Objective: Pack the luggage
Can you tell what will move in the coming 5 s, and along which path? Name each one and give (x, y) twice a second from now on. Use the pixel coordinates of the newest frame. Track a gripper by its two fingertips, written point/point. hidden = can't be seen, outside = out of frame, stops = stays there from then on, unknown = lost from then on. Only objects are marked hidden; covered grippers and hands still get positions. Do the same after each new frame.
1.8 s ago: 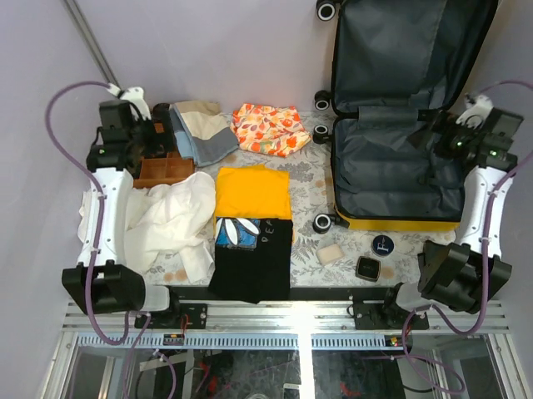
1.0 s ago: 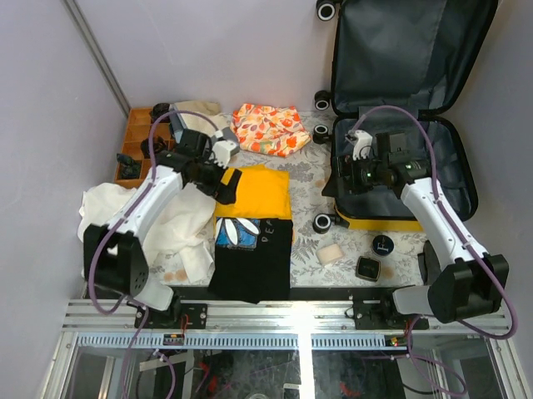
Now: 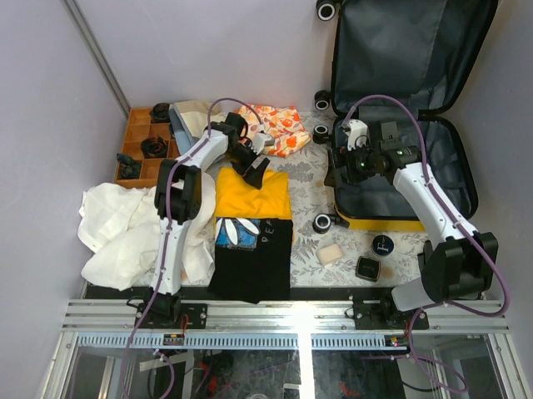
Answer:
yellow folded garment: (253, 201) (255, 195) (258, 188) (260, 181) (260, 181) (260, 181) (260, 180) (261, 172) (286, 140) (327, 158) (353, 161)
white towel: (148, 231) (148, 231) (148, 231) (148, 231) (148, 231) (148, 231) (149, 231) (151, 230) (161, 221) (175, 218) (175, 218)
robot's left gripper: (246, 174)/(258, 187) (251, 179)/(252, 180) (256, 148)/(257, 149) (228, 137)/(248, 151) (209, 170)/(232, 169) (212, 182)/(234, 178) (226, 186)/(238, 184) (235, 175)/(237, 174) (264, 137)/(266, 138) (276, 159)/(291, 162) (253, 168)/(271, 173)
robot's right gripper: (325, 183)/(346, 176) (325, 183)/(346, 176) (323, 182)/(344, 176) (306, 177)/(327, 176) (283, 180)/(305, 183) (274, 179)/(295, 183) (268, 178)/(278, 181) (269, 170)/(270, 170) (304, 128)/(305, 129) (330, 149)/(332, 150) (372, 140)/(374, 141)

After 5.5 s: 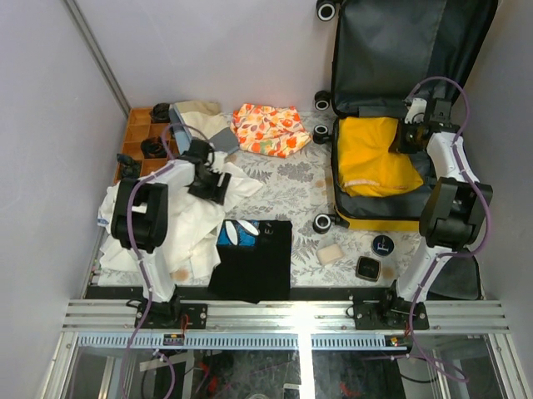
black printed T-shirt: (252, 260) (252, 260) (252, 260) (252, 260) (252, 260) (252, 260) (254, 241) (257, 205) (256, 208) (260, 216) (260, 223)
white towel: (170, 219) (155, 226) (141, 232) (139, 234) stops
robot's left gripper: (203, 198)/(220, 203) (150, 214)/(171, 217) (135, 205)/(159, 209) (132, 176)/(160, 182) (214, 180)/(226, 200) (243, 221)/(248, 238) (245, 230)/(246, 231) (242, 182)/(243, 184) (237, 185)/(239, 187) (239, 196)/(241, 198) (250, 215)/(252, 217)
robot's right gripper: (390, 150)/(392, 150) (391, 158)/(393, 158) (378, 155)/(380, 155) (386, 142)/(409, 146) (389, 122)/(414, 119) (380, 141)/(402, 138) (376, 148)/(397, 146) (374, 148)/(394, 147) (374, 148)/(394, 147) (369, 156)/(388, 156) (366, 159)/(385, 157)

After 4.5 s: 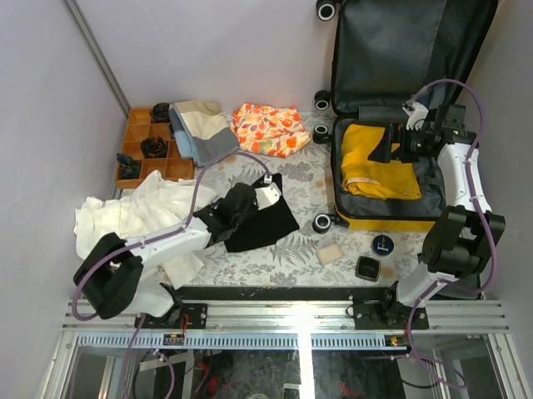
black printed T-shirt: (260, 217) (260, 223) (261, 228) (260, 226) (257, 220) (262, 226) (249, 227) (245, 228) (242, 228) stops
robot's left gripper: (240, 198)/(241, 200) (252, 218)/(253, 221) (252, 233)/(257, 260) (249, 233)/(251, 246) (246, 224)/(248, 233) (252, 217)/(255, 224) (238, 222)/(241, 231) (230, 218)/(234, 242) (220, 218)/(230, 242) (206, 213)/(223, 225) (212, 219)/(226, 222)
robot's right gripper: (368, 158)/(387, 157) (366, 160)/(385, 157) (363, 165)/(382, 162) (362, 166)/(382, 162) (352, 177)/(372, 166) (306, 219)/(312, 188) (293, 228)/(297, 196) (297, 228)/(303, 198) (276, 236)/(278, 206) (252, 247)/(248, 219) (251, 251)/(245, 225)

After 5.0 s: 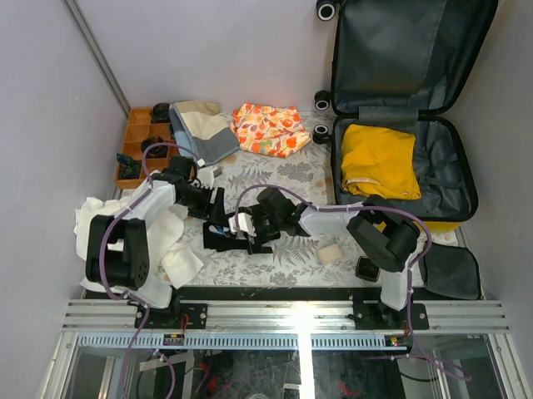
black printed T-shirt: (240, 230) (238, 225) (255, 216) (314, 176) (367, 180) (376, 197) stops
orange floral cloth: (270, 130) (270, 130) (270, 130) (270, 130) (270, 130) (270, 130) (270, 130) (270, 130) (270, 130) (270, 130) (281, 149)
robot's left gripper: (212, 219)/(227, 222) (210, 218)/(225, 220) (197, 194)/(219, 197) (199, 181)/(220, 186) (205, 179)/(224, 181) (202, 180)/(222, 183) (201, 178)/(221, 182) (201, 165)/(223, 170) (245, 138)/(263, 152) (261, 141)/(273, 157) (277, 167)/(277, 167)
robot's right gripper: (250, 251)/(245, 225) (244, 228)/(243, 225) (255, 223)/(254, 219) (307, 177)/(308, 172) (374, 188)/(376, 183) (370, 211)/(372, 201) (371, 190)/(376, 169) (353, 207)/(357, 200) (352, 201)/(362, 188) (354, 184)/(367, 171) (355, 174)/(369, 161)

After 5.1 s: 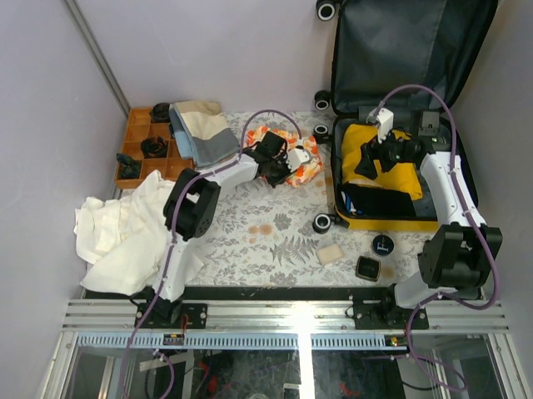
orange floral cloth: (285, 155) (281, 191) (278, 192) (276, 192) (274, 192) (272, 194) (268, 193) (263, 198) (256, 213) (257, 207) (257, 205)
robot's left gripper: (279, 181)/(279, 182) (249, 202)/(259, 216) (254, 166)/(260, 179) (263, 167)/(269, 181) (272, 165)/(276, 177) (264, 183)/(264, 184) (255, 189)/(255, 190) (247, 184)/(247, 185) (218, 216)/(218, 234) (218, 230)/(215, 252) (228, 231)/(224, 251)
robot's right gripper: (355, 171)/(369, 158) (335, 173)/(347, 162) (307, 178)/(316, 171) (305, 177)/(316, 170) (308, 181)/(314, 178) (296, 176)/(296, 176) (248, 164)/(248, 164) (243, 172)/(243, 172) (214, 210)/(216, 208) (238, 186)/(241, 183) (266, 167)/(277, 160)

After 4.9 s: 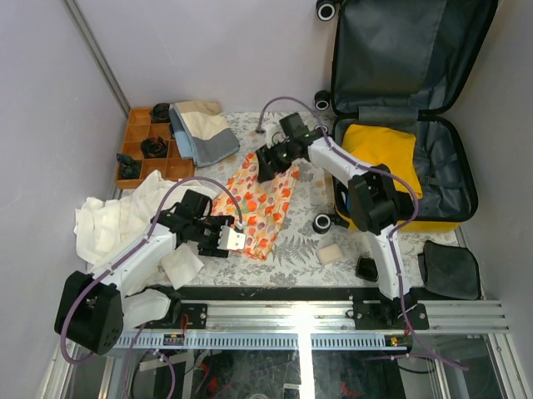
orange floral cloth: (257, 205) (257, 205) (250, 210) (260, 190) (249, 208) (244, 222) (252, 220) (256, 219) (256, 217) (264, 202) (259, 209)
robot's left gripper: (228, 232)/(224, 251) (228, 227)/(226, 247) (228, 222)/(228, 242) (213, 200)/(222, 218) (185, 194)/(201, 205) (188, 205)/(203, 209) (190, 208)/(212, 207) (191, 216)/(212, 209) (195, 227)/(213, 218) (211, 222)/(221, 216) (224, 215)/(226, 214)
robot's right gripper: (260, 180)/(270, 173) (281, 164)/(291, 159) (281, 172)/(281, 172) (285, 147)/(285, 147) (253, 183)/(253, 183) (243, 207)/(243, 207) (289, 191)/(311, 183) (295, 204)/(319, 199) (298, 197)/(298, 197) (300, 173)/(300, 173) (275, 182)/(275, 182)

